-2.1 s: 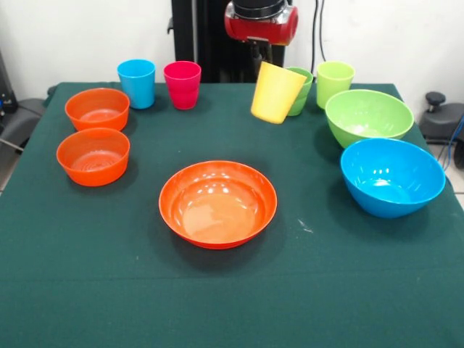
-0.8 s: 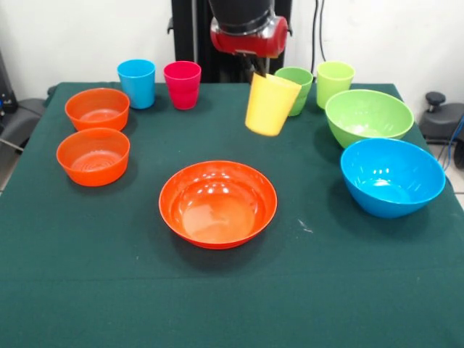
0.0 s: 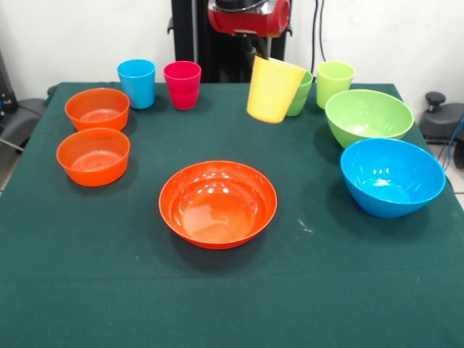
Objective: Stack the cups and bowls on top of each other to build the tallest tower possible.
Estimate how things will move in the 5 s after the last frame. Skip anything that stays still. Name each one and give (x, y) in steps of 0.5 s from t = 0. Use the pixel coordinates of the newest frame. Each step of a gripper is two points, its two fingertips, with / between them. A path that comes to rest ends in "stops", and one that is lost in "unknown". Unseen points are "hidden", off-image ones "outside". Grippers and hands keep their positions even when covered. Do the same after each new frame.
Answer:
yellow cup: (274, 89) (283, 102) (280, 105) (273, 98) (263, 96) (259, 103) (256, 126) (252, 141) (249, 143) (251, 151) (253, 156)
gripper: (263, 72)/(263, 72) (271, 85)/(271, 85) (267, 87)/(267, 87) (261, 80)/(261, 80) (251, 79)/(251, 79) (246, 86)/(246, 86) (244, 108)/(244, 108) (239, 123)/(239, 123) (236, 124)/(236, 124) (238, 134)/(238, 134) (240, 140)/(240, 140)

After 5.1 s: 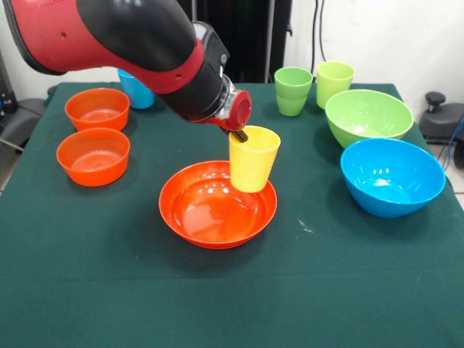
yellow cup: (253, 157) (250, 161) (241, 162) (242, 161) (242, 162) (239, 162) (233, 164) (218, 173) (222, 181) (224, 178) (226, 180)
gripper: (240, 141)/(240, 141) (237, 145)/(237, 145) (229, 144)/(229, 144) (229, 144)/(229, 144) (230, 145)/(230, 145) (229, 146)/(229, 146) (221, 146)/(221, 146) (206, 156)/(206, 156) (209, 165)/(209, 165) (211, 162)/(211, 162) (213, 161)/(213, 161)

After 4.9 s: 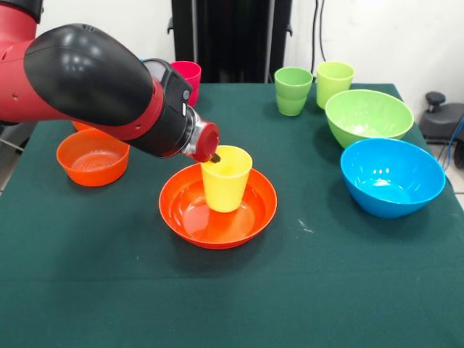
yellow cup: (225, 178) (228, 188) stops
gripper: (213, 161)/(213, 161) (228, 166)/(208, 161) (230, 169)/(209, 164) (229, 160)/(207, 155) (224, 134)/(201, 130) (212, 144)/(188, 141) (221, 150)/(193, 148) (222, 137)/(193, 135) (236, 120)/(207, 119) (254, 117)/(226, 117) (257, 112)/(230, 112)

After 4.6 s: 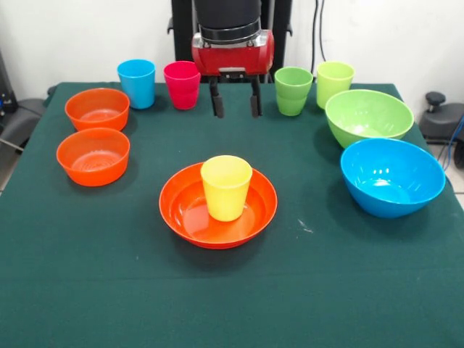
gripper: (254, 117)/(227, 117) (257, 112)/(230, 112) (256, 111)/(229, 110) (230, 96)/(204, 96) (181, 85)/(157, 82) (184, 103)/(160, 100) (181, 106)/(155, 106) (163, 96)/(136, 97) (160, 98)/(133, 99) (155, 113)/(128, 115) (157, 125)/(130, 127)

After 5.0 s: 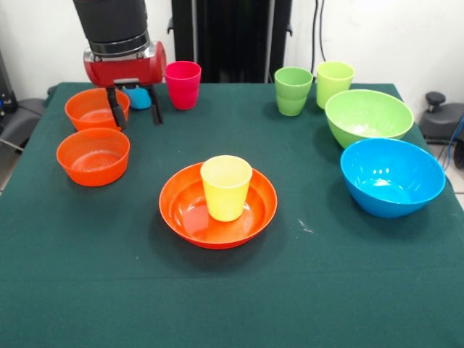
small orange bowl: (94, 157) (94, 157) (94, 157) (94, 157) (94, 157) (94, 157) (94, 157) (94, 157) (89, 171) (88, 177) (88, 177)
gripper: (157, 125)/(130, 127) (162, 127)/(136, 129) (149, 126)/(123, 127) (130, 124)/(105, 125) (127, 129)/(102, 129) (140, 137)/(116, 138) (144, 147)/(120, 149) (138, 162)/(113, 163) (126, 167)/(126, 167) (129, 168)/(129, 168) (142, 167)/(117, 168)

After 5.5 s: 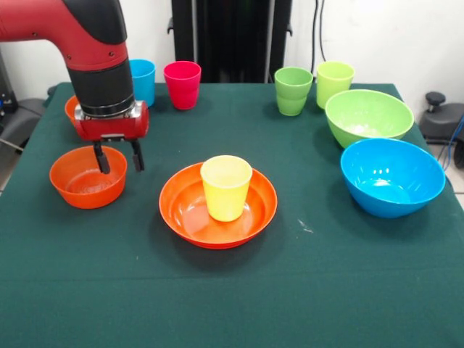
small orange bowl: (88, 177) (88, 177) (85, 178) (84, 178) (71, 167) (70, 135) (99, 115) (127, 109) (139, 107) (145, 112) (173, 122)
gripper: (138, 172)/(113, 173) (139, 183)/(115, 184) (125, 183)/(124, 183) (123, 183)/(123, 183) (111, 168)/(111, 168) (109, 134)/(109, 134) (140, 114)/(140, 114) (178, 111)/(178, 111) (179, 108)/(179, 108) (186, 114)/(186, 114) (217, 124)/(217, 124)

